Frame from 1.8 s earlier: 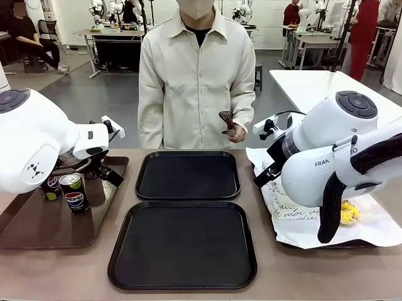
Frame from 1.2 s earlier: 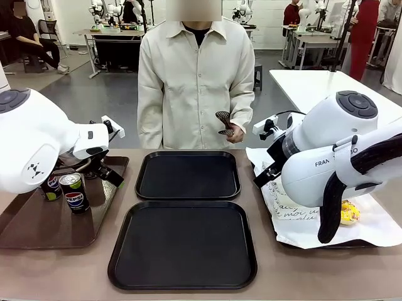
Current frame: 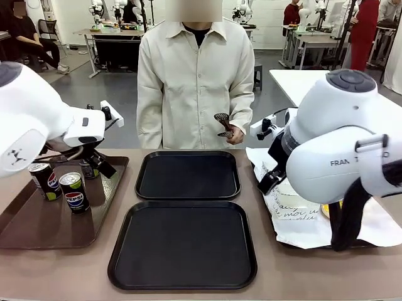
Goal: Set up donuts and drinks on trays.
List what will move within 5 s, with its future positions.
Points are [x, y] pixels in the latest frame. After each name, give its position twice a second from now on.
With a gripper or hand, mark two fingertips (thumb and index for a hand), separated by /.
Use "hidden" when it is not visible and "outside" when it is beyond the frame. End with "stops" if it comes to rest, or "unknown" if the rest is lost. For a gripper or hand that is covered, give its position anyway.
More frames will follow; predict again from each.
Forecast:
red glazed donut: hidden hidden hidden hidden [317, 169] [317, 169] [317, 169] [317, 169] [317, 169] [317, 169] [313, 158]
metal tongs: [225, 126] [225, 126] [224, 126] [224, 126] [223, 126] [223, 126] [223, 126] [257, 127] [312, 129] [337, 150] [330, 144]
hand on the right: [229, 128]/[225, 139] [229, 128]/[225, 139] [229, 128]/[225, 139] [228, 128]/[225, 138] [228, 128]/[224, 138] [228, 128]/[224, 138] [228, 128]/[225, 138] [261, 126]/[263, 136] [316, 122]/[327, 132] [335, 139]/[351, 145] [330, 135]/[340, 140]
robot's left gripper: [113, 175]/[93, 157] [94, 189]/[75, 169] [88, 192]/[69, 171] [86, 177]/[64, 171] [51, 150]/[36, 161] outside outside outside outside outside outside
robot's right gripper: [287, 176]/[264, 192] [306, 207]/[281, 226] [308, 207]/[283, 225] [312, 179]/[294, 177] [367, 185]/[365, 166] outside outside stops

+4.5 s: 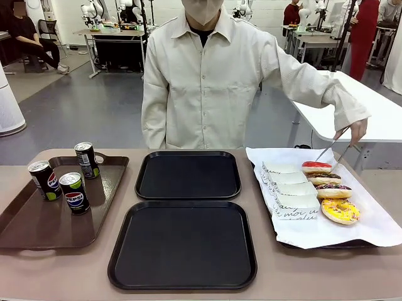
red glazed donut: [317, 169] [313, 158] [308, 135] [296, 122] [261, 114] [198, 127] [185, 141] [208, 204] [221, 243] [224, 250] [224, 250]
white printed paper box: [282, 174] [282, 174] [282, 174] [277, 167] [218, 150] [188, 146] [187, 149] [211, 216] [222, 250] [224, 255] [224, 255]
metal tongs: [337, 150] [330, 144] [303, 135] [289, 128] [267, 123] [226, 128] [219, 126] [234, 118] [238, 116] [234, 117] [229, 116]
hand on the left: outside outside [218, 132]/[218, 139] [255, 150]/[256, 161] [206, 139]/[206, 150] [175, 135]/[178, 144] [171, 138]/[175, 146] [192, 199]/[194, 216] [204, 226]/[198, 246] [176, 146]/[174, 155] outside
hand on the right: [335, 139]/[351, 145] [330, 135]/[340, 140] [295, 134]/[302, 142] [282, 131]/[286, 137] [267, 124]/[265, 133] [234, 123]/[231, 132] [228, 124]/[227, 134] [234, 119]/[233, 129] [234, 118]/[233, 126] [233, 121]/[231, 131] [229, 123]/[226, 132]
robot's left gripper: outside outside [28, 137]/[2, 150] [73, 170]/[42, 172] [78, 179]/[47, 177] [78, 180]/[47, 178] [86, 180]/[56, 179] [88, 178]/[57, 178] [87, 183]/[55, 183] [87, 186]/[56, 186] [86, 189]/[61, 191]

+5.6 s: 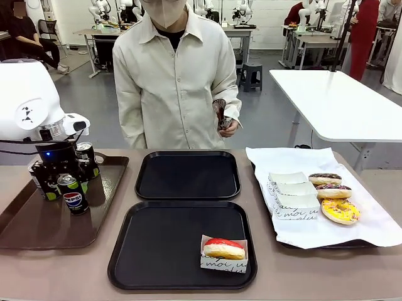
black Pepsi can: [73, 194] [69, 187] [55, 154] [60, 156] [93, 176] [121, 196] [144, 214] [146, 217] stops
chocolate sprinkle donut: [324, 180] [324, 180] [324, 180] [323, 179] [320, 174] [307, 153] [286, 120] [282, 117] [271, 115] [231, 119] [194, 128]
white printed paper box: [288, 184] [288, 184] [288, 184] [288, 184] [288, 184] [288, 184] [288, 184] [281, 176] [250, 155] [207, 147] [187, 145]
metal tongs: [222, 115] [239, 119] [294, 134] [338, 160] [331, 158] [309, 146] [276, 128] [273, 126] [267, 124] [242, 124] [220, 126]
hand on the left: outside outside outside outside outside outside [242, 153]/[241, 159] [255, 160]/[255, 166] [235, 151]/[238, 160] [194, 139]/[196, 149] [174, 133]/[175, 143]
hand on the right: [223, 124]/[220, 132] [240, 124]/[239, 133] [292, 131]/[299, 139] [329, 150]/[345, 157] [324, 149]/[337, 154] [302, 141]/[311, 147] [269, 129]/[274, 136] [266, 128]/[270, 135] [261, 128]/[264, 134] [245, 124]/[245, 132] [229, 122]/[227, 131]
robot's left gripper: [78, 193]/[71, 193] [81, 189]/[62, 190] [66, 147]/[44, 147] [66, 150]/[43, 150] [99, 169]/[78, 167] [140, 200]/[120, 194] [156, 215]/[138, 208] [160, 218]/[142, 210] [161, 220]/[139, 211] [156, 206]/[127, 193] [110, 180]/[79, 165]

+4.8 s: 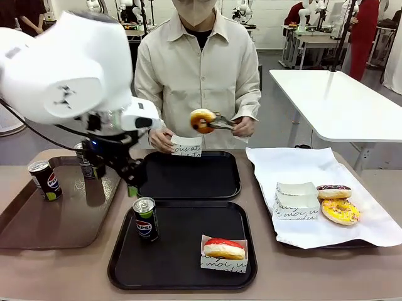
chocolate sprinkle donut: [203, 121] [188, 135] [198, 151] [216, 170] [217, 174] stops
chocolate sprinkle donut: [334, 192] [334, 192] [334, 192] [334, 192] [334, 192] [334, 192] [334, 192] [334, 192] [334, 192] [333, 192] [328, 178]
white printed paper box: [186, 146] [188, 146] [199, 158] [215, 177] stops
metal tongs: [224, 124] [221, 122] [232, 112] [242, 111] [233, 113] [221, 114] [217, 115] [236, 120] [297, 137] [346, 162] [335, 162]
hand on the left: [174, 134]/[174, 145] [174, 133]/[176, 143] [186, 145]/[187, 155] [201, 164]/[200, 175] [182, 154]/[178, 162] outside outside outside outside outside outside
hand on the right: [234, 122]/[232, 130] [229, 123]/[226, 131] [235, 122]/[231, 130] [238, 122]/[234, 129] [232, 123]/[227, 130] [221, 125]/[216, 132] [217, 125]/[213, 133] [236, 126]/[234, 134] [293, 134]/[303, 142] [339, 152]/[359, 159] [329, 155]/[343, 159]
robot's left gripper: [132, 194]/[103, 177] [73, 160]/[39, 151] [50, 157]/[15, 153] [51, 154]/[16, 150] [51, 154]/[16, 150] [50, 155]/[17, 155] [52, 161]/[19, 163] [54, 169]/[22, 171] [55, 175]/[24, 177] [52, 181]/[37, 183] [50, 178]/[44, 178]

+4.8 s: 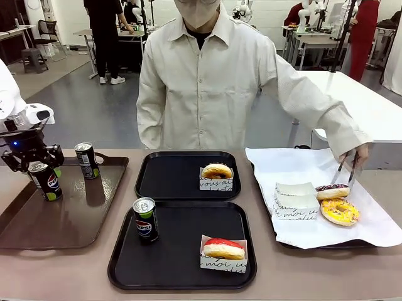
black Pepsi can: [45, 181] [47, 181] [27, 169] [16, 159] [22, 158] [52, 158] [99, 159] [125, 162] [77, 176] [46, 188] [58, 184]
chocolate sprinkle donut: [332, 192] [322, 156] [294, 135] [281, 120] [268, 109] [244, 111] [211, 121] [189, 132] [208, 166] [220, 216] [220, 216]
white printed paper box: [296, 194] [296, 194] [296, 194] [287, 188] [244, 155] [217, 141] [200, 140] [192, 142] [212, 177] [222, 225] [222, 225]
metal tongs: [346, 170] [318, 150] [287, 136] [271, 125] [265, 119] [249, 116] [228, 115] [218, 113] [242, 108] [249, 109] [239, 110]
hand on the left: outside [166, 137]/[163, 143] [233, 148]/[230, 156] [274, 173]/[266, 177] [233, 142]/[229, 152] [206, 129]/[204, 140] [187, 128]/[188, 137] [177, 130]/[179, 139] [195, 163]/[197, 176] [202, 195]/[200, 210] [176, 150]/[172, 157]
hand on the right: [340, 161]/[356, 166] [312, 146]/[323, 148] [279, 136]/[289, 140] [264, 128]/[272, 133] [260, 123]/[264, 129] [250, 119]/[251, 126] [234, 116]/[235, 124] [227, 113]/[226, 122] [245, 112]/[245, 122] [250, 112]/[251, 121] [244, 115]/[242, 125]
robot's left gripper: [58, 176]/[34, 179] [56, 176]/[37, 179] [45, 174]/[24, 175] [23, 154]/outside [24, 155]/outside [73, 151]/[52, 149] [123, 152]/[105, 150] [146, 157]/[129, 155] [71, 180]/[53, 174] [58, 187]/[40, 181] [60, 187]/[42, 181]

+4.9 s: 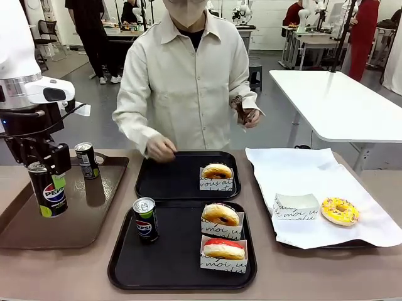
black Pepsi can: [48, 189] [97, 166] [142, 159] [157, 168] [159, 174] stops
yellow sprinkle donut: [340, 211] [340, 211] [340, 211] [340, 211] [340, 211] [340, 203] [340, 194] [308, 149] [285, 129] [281, 116] [256, 103]
white printed paper box: [296, 207] [296, 207] [296, 207] [296, 207] [296, 207] [296, 207] [296, 207] [296, 207] [296, 207] [279, 195] [205, 130]
metal tongs: [242, 110] [227, 112] [229, 112] [263, 127] [320, 164] [334, 174] [336, 175] [303, 145] [279, 129] [276, 119] [261, 112]
hand on the left: [176, 150]/[172, 157] outside outside outside outside outside outside [199, 132]/[197, 139] [266, 157]/[264, 165] [268, 188]/[264, 194] [191, 121]/[193, 130]
hand on the right: [246, 114]/[246, 124] [233, 117]/[230, 127] [235, 117]/[233, 126] [258, 123]/[264, 133] [307, 149]/[319, 153] [320, 160]/[332, 162] [322, 165]/[334, 167] [294, 140]/[306, 142] [269, 128]/[278, 133] [267, 119]/[272, 126] [258, 115]/[258, 122]
robot's left gripper: [59, 187]/[41, 181] [104, 164]/[87, 159] [156, 153]/[142, 149] [167, 169]/[153, 165] [168, 174]/[154, 168] [171, 172]/[152, 164] [160, 160]/[136, 151] [135, 164]/[109, 154] [108, 175]/[82, 166] [111, 174]/[86, 165] [111, 174]/[86, 165]

